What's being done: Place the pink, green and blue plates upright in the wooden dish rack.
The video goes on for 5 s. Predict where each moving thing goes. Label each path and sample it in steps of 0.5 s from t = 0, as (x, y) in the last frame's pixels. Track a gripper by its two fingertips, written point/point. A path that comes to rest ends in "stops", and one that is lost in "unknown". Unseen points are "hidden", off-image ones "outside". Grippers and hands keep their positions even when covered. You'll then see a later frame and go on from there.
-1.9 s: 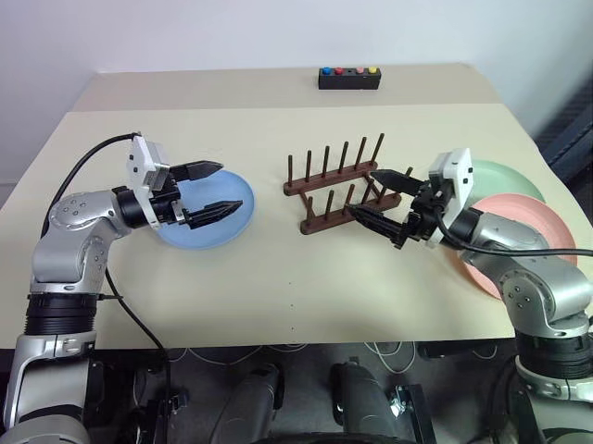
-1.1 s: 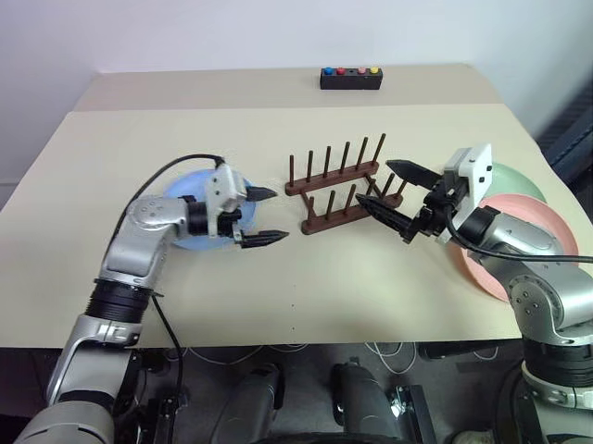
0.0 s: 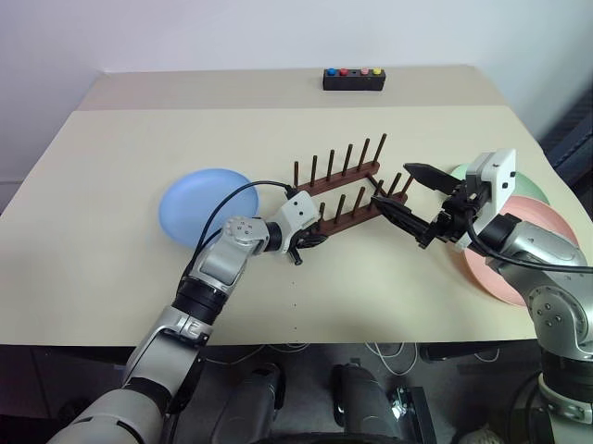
wooden dish rack: (348, 190) (345, 186) (350, 199) (355, 212) (359, 222) (361, 219) (362, 216) (361, 194) (359, 175) stops
left gripper: (320, 228)/(328, 237) (311, 226)/(320, 232) (310, 225)/(318, 241) (309, 224)/(316, 250) (301, 226)/(307, 246) (311, 238)/(316, 251) (321, 250)/(325, 255) (317, 222)/(322, 228) (314, 200)/(320, 206) (320, 190)/(334, 224) (308, 197)/(309, 241)
right gripper: (403, 166)/(371, 198) (417, 175)/(388, 213) (423, 189)/(396, 229) (428, 204)/(404, 244) (429, 224)/(407, 265) (412, 237)/(398, 259) (396, 250)/(389, 254) (394, 223)/(388, 228) (393, 200)/(385, 205) (410, 171)/(385, 199) (486, 254)/(458, 284)

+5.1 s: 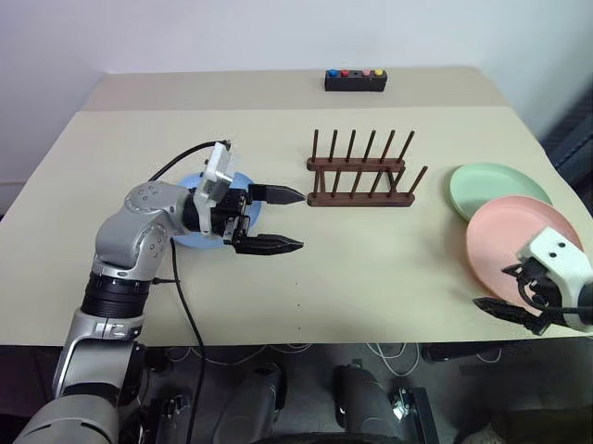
pink plate: (526, 253) (524, 248) (517, 231) (515, 91) (475, 61) (421, 84) (418, 98) (417, 112) (409, 137) stops
green plate: (501, 201) (501, 201) (498, 198) (500, 200) (495, 196) (489, 193) stops
left gripper: (306, 198)/(304, 244) (307, 196)/(305, 248) (304, 197)/(304, 249) (303, 188)/(304, 239) (300, 183)/(304, 233) (297, 185)/(303, 235) (295, 187)/(300, 236) (294, 187)/(299, 235) (292, 187)/(298, 235) (307, 185)/(316, 234) (322, 183)/(333, 233)
right gripper: (501, 270)/(473, 301) (499, 280)/(490, 291) (498, 252)/(493, 256) (513, 93)/(508, 95) (511, 28)/(506, 30) (457, 53)/(452, 55) (449, 68)/(444, 69) (446, 81)/(440, 83) (437, 91)/(430, 92) (451, 138)/(435, 147) (465, 185)/(439, 203)

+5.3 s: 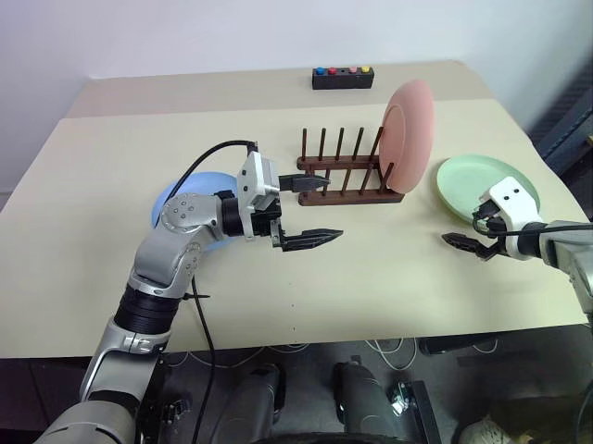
green plate: (489, 193) (492, 190) (479, 159) (429, 100) (378, 42) (369, 76) (367, 103) (364, 119) (362, 132) (361, 136) (362, 130)
left gripper: (331, 181)/(344, 232) (331, 182)/(346, 231) (319, 177)/(335, 223) (300, 162)/(317, 206) (281, 146)/(299, 190) (282, 146)/(302, 190) (285, 146)/(304, 191) stops
right gripper: (473, 214)/(442, 236) (470, 201)/(452, 213) (463, 157)/(458, 160) (434, 82)/(428, 84) (405, 7)/(398, 7) (384, 59)/(378, 59) (376, 90)/(369, 90) (368, 103)/(362, 103) (361, 114)/(354, 114) (368, 108)/(351, 107) (377, 94)/(353, 94)

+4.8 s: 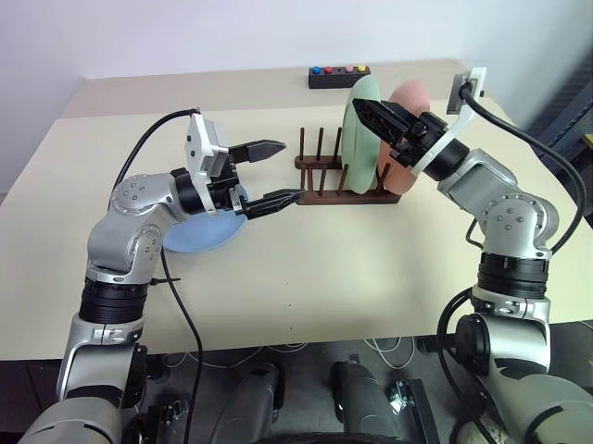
blue plate: (198, 213) (198, 213) (198, 213) (198, 213) (199, 212) (199, 211) (200, 211) (209, 190) (217, 129) (234, 73) (266, 59)
left gripper: (286, 145)/(306, 191) (287, 147)/(307, 192) (288, 147)/(307, 192) (283, 148)/(303, 191) (217, 151)/(243, 183) (143, 176)/(177, 186) (157, 212)/(178, 209) (169, 197)/(175, 194) (171, 146)/(176, 141) (184, 106)/(187, 99) (206, 89)/(207, 82)
right gripper: (373, 101)/(352, 100) (382, 83)/(355, 85) (381, 88)/(347, 104) (383, 80)/(350, 109) (379, 83)/(354, 127) (356, 121)/(337, 171) (357, 120)/(337, 166) (359, 120)/(337, 166) (334, 102)/(309, 160) (290, 107)/(271, 129) (280, 159)/(276, 108)

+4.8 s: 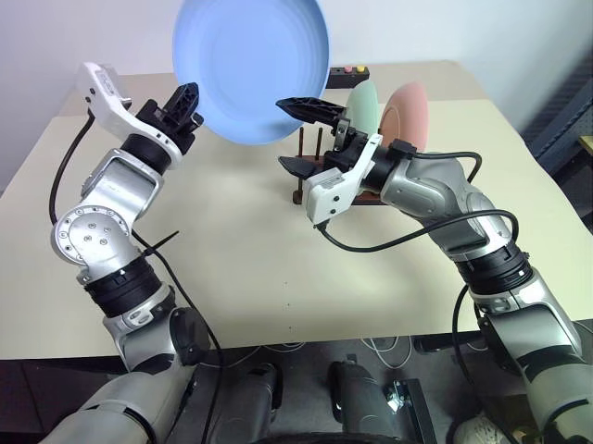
wooden dish rack: (348, 173) (348, 173) (348, 173) (348, 173) (348, 173) (340, 172) stops
pink plate: (404, 139) (404, 139) (404, 139) (404, 139) (404, 139) (397, 138) (389, 136) stops
green plate: (359, 138) (359, 138) (359, 138) (359, 138) (359, 138) (353, 137) (346, 136) stops
blue plate: (251, 58) (287, 61) (296, 56) (325, 22) hidden (326, 42) (321, 75) (314, 85) (308, 92) (305, 107) (302, 123)
left gripper: (195, 91)/(196, 83) (223, 87)/(225, 80) (250, 74)/(256, 66) (220, 61)/(233, 55) (189, 96)/(216, 105) (195, 126)/(224, 152) (198, 132)/(227, 169) (199, 131)/(228, 168) (201, 132)/(231, 167) stops
right gripper: (278, 158)/(275, 103) (284, 160)/(278, 117) (286, 147)/(280, 130) (301, 117)/(296, 105) outside (350, 0)/(343, 0) (334, 28)/(327, 28) (325, 32)/(319, 32) (318, 38)/(312, 39) (315, 40)/(307, 41) (314, 41)/(303, 42)

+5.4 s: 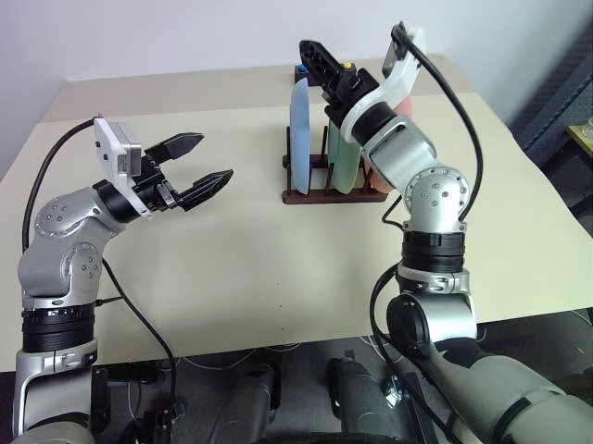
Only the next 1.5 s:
left gripper: (205, 135)/(233, 170) (214, 142)/(240, 176) (224, 150)/(247, 183) (229, 158)/(249, 190)
right gripper: (312, 42)/(300, 43) (334, 66)/(319, 82) (358, 112)/(341, 148) (371, 146)/(357, 191)

